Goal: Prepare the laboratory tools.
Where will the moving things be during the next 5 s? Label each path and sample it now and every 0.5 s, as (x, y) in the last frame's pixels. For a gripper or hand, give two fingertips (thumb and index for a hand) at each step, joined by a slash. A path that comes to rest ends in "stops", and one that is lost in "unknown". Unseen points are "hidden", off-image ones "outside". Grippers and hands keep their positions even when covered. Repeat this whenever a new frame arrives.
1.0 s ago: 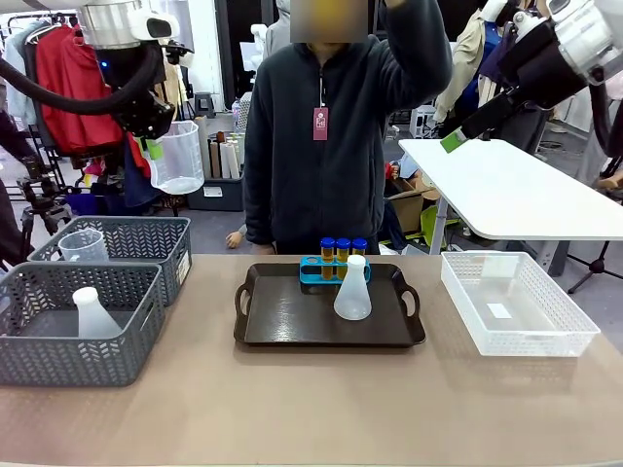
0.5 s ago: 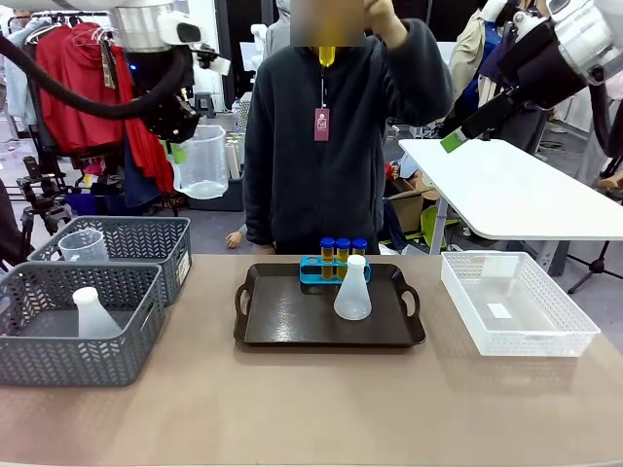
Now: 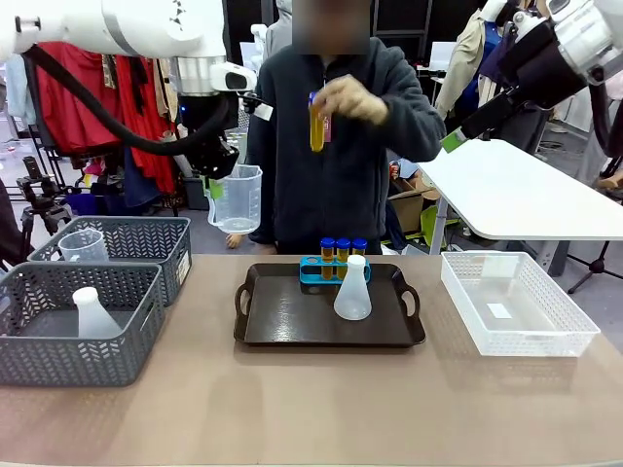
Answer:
clear plastic measuring cup with handle: (236, 198) (231, 186) (225, 183) (225, 184) (241, 201) (259, 226) (274, 253) (286, 280) (291, 287) (295, 295) (295, 295)
blue-capped test tube with yellow liquid: (316, 122) (310, 208) (311, 248) (312, 260) stops
hand on the right: (320, 106)/(311, 103) (315, 196)/(307, 197) (316, 233)/(310, 237) (326, 230)/(306, 229) (360, 241)/(360, 245) outside outside outside outside outside outside
robot's left gripper: (217, 196)/(213, 194) (212, 184)/(208, 182) (206, 180)/(201, 179) (206, 181)/(201, 179) (219, 196)/(215, 194) (243, 222)/(239, 220) (256, 259)/(252, 256) (267, 280)/(264, 277) (272, 290)/(270, 287) (274, 294)/(268, 285) (276, 283)/(263, 264)

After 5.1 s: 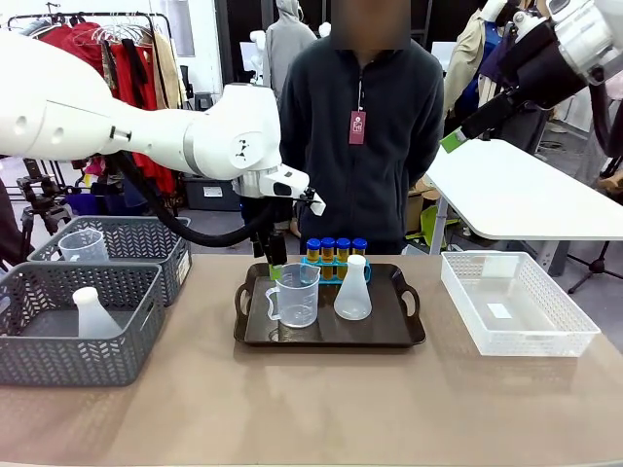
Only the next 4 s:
robot's left gripper: (275, 279)/(262, 258) (268, 263)/(255, 242) (270, 266)/(257, 245) (268, 250)/(254, 230) (262, 200)/(248, 187) (251, 152)/(239, 140) (232, 125)/(219, 111) stops

